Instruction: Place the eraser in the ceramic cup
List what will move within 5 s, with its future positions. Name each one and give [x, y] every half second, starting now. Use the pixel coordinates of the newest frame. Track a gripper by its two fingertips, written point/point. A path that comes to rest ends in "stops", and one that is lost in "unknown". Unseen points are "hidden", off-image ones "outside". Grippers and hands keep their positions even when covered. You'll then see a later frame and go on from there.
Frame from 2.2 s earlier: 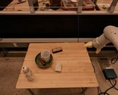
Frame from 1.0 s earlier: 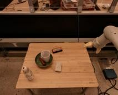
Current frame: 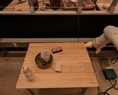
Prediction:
robot's right gripper: [95, 52]/[84, 48] [88, 46]/[78, 44] [82, 43]/[72, 45] [76, 43]/[68, 48] [69, 43]/[62, 50] [69, 43]/[63, 51] [70, 43]/[65, 51] [69, 43]/[65, 51] [65, 41]/[63, 51] [63, 41]/[61, 51] [60, 42]/[58, 51]

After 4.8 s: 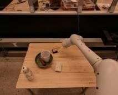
black and orange eraser: [57, 50] [57, 50] [57, 50] [57, 50] [57, 50] [57, 50] [57, 50] [57, 52] [59, 52] [60, 49] [59, 45]
robot's right gripper: [61, 42]/[59, 51] [59, 43]/[58, 52] [58, 44]/[57, 53] [58, 45]/[57, 54] [60, 45]/[57, 53] [59, 46]/[57, 55] [59, 48]/[57, 55] [58, 51]/[58, 53] [60, 54]/[60, 54] [65, 50]/[65, 51] [62, 46]/[62, 47]

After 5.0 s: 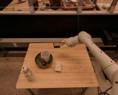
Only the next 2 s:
black and orange eraser: [59, 45] [50, 45] [44, 48] [44, 51] [44, 53]
robot's right gripper: [62, 46]/[62, 47] [52, 45]/[52, 46] [47, 49]/[48, 49] [47, 51]/[47, 53] [47, 49]/[48, 57]

